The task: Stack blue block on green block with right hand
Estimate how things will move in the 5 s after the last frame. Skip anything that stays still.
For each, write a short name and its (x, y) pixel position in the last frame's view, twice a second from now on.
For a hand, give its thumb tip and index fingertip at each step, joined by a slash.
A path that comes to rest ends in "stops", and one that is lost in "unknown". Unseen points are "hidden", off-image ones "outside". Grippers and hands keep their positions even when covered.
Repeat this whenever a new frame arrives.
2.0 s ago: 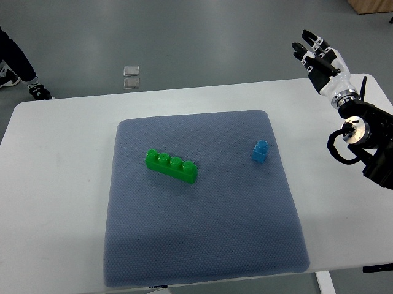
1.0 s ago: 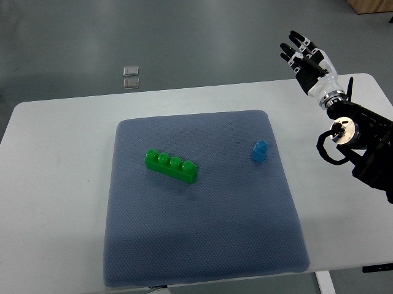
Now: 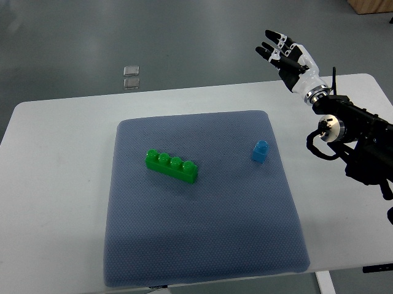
white and black robot hand: (257, 49)/(266, 32) (215, 105)/(203, 76) (239, 122)/(222, 101) (264, 139)/(240, 125) (276, 148)/(251, 137) (277, 153)/(254, 142) (273, 155)/(250, 146) (270, 157)/(246, 148) (267, 159)/(243, 149) stops

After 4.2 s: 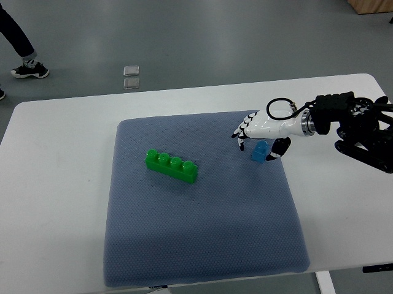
small blue block: (260, 151) (259, 151) (259, 151) (259, 151) (258, 151) (255, 149) (241, 135) (194, 145) (176, 153) (173, 154) (172, 156)
white and black robot hand: (266, 159)/(242, 150) (265, 158)/(242, 150) (264, 157)/(242, 149) (265, 155)/(244, 148) (264, 153)/(247, 148) (261, 152)/(247, 148) (247, 138)/(232, 134) (200, 146)/(184, 144) (182, 153)/(166, 152) (180, 154)/(163, 153) (179, 157)/(163, 155)

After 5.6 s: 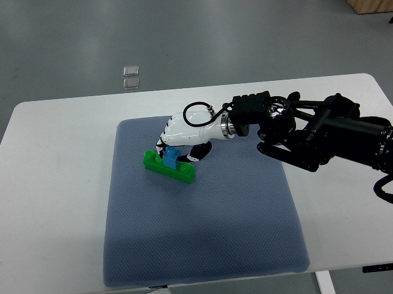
white and black robot hand: (177, 159)/(161, 157) (180, 159)/(164, 157) (179, 161)/(164, 159) (179, 162)/(163, 160) (178, 163)/(162, 160) (180, 163)/(161, 158) (189, 158)/(165, 150) (208, 142)/(184, 131) (220, 119)/(202, 100) (225, 87)/(223, 60) (232, 73)/(239, 53)

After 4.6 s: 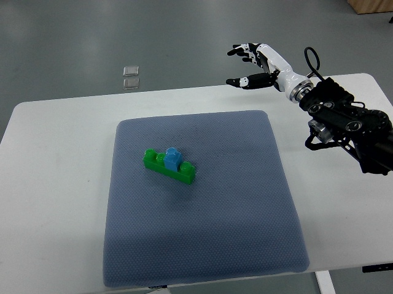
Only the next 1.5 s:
white and black robot hand: (227, 81)/(228, 54) (233, 71)/(241, 53) (238, 69)/(247, 53) (243, 67)/(253, 53)

